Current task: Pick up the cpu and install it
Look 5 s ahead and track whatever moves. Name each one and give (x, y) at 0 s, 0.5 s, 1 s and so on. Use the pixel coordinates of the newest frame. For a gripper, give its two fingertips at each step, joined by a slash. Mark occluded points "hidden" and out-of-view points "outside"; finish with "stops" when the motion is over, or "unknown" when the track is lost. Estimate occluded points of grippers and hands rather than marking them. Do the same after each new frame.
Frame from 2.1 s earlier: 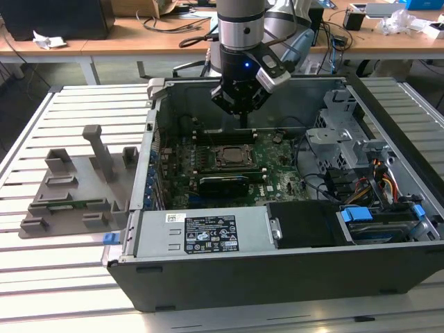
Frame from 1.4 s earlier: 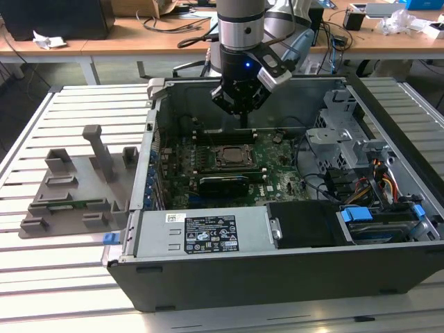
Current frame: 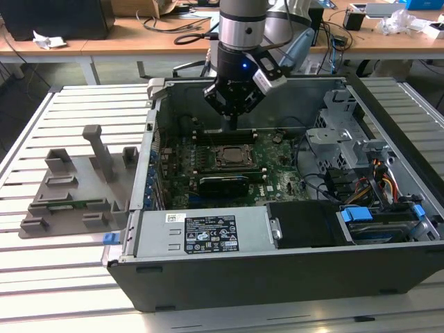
thin metal CPU socket lever: (211, 139) (211, 139) (211, 139) (211, 139) (211, 139) (211, 139) (211, 139) (211, 139) (212, 138) (214, 137) (220, 138)
gripper: (235, 129)/(235, 129) (232, 129)/(231, 129) (225, 128)/(225, 128) (220, 125)/(220, 125) (212, 122)/(212, 122) (206, 122)/(206, 122) (202, 124)/(201, 124) (203, 126)/(203, 126) (206, 127)/(206, 127) (212, 128)/(212, 128) (216, 128)/(216, 128)

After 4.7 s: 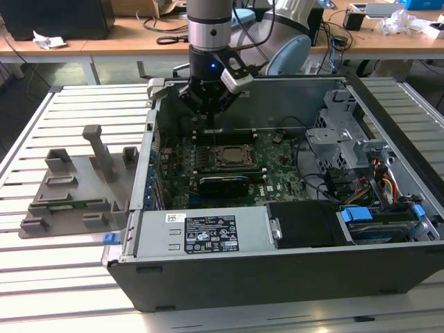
thin metal CPU socket lever: (214, 137) (223, 138) (229, 139) stops
gripper: (214, 128)/(214, 128) (218, 128)/(217, 128) (219, 128)/(219, 128) (219, 129)/(219, 129) (219, 131)/(219, 131) (219, 131)/(219, 131) (219, 135)/(219, 135) (221, 137)/(221, 137) (223, 138)/(223, 138) (226, 140)/(226, 140) (230, 141)/(229, 141)

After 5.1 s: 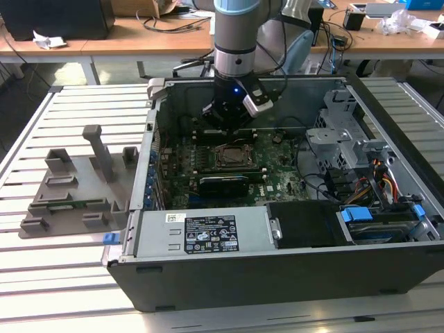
gripper: (231, 142)/(231, 142) (235, 143)/(235, 143) (238, 144)/(238, 144) (240, 145)/(240, 145) (240, 145)/(240, 145) (241, 146)/(241, 146) (241, 145)/(241, 145) (241, 143)/(241, 143) (242, 148)/(242, 148) (243, 154)/(243, 154) (244, 155)/(243, 155)

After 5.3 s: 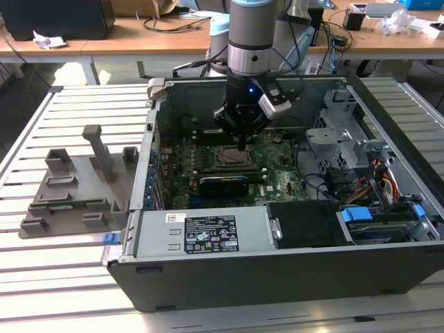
gripper: (244, 151)/(244, 151) (245, 144)/(244, 144) (245, 140)/(245, 140) (245, 140)/(245, 140) (245, 140)/(245, 140) (245, 140)/(245, 140) (245, 140)/(245, 140) (245, 141)/(245, 141) (246, 147)/(245, 147) (245, 155)/(245, 155) (243, 161)/(243, 161)

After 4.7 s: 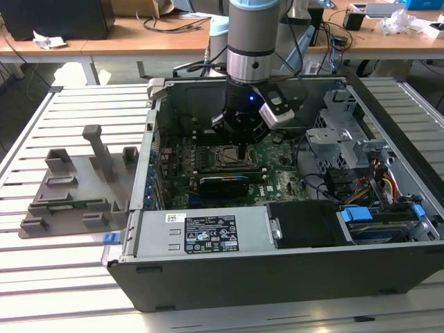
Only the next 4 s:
gripper: (244, 159)/(243, 159) (243, 160)/(243, 160) (242, 160)/(242, 160) (234, 164)/(234, 164) (230, 167)/(230, 167) (222, 170)/(222, 170) (216, 170)/(216, 170) stops

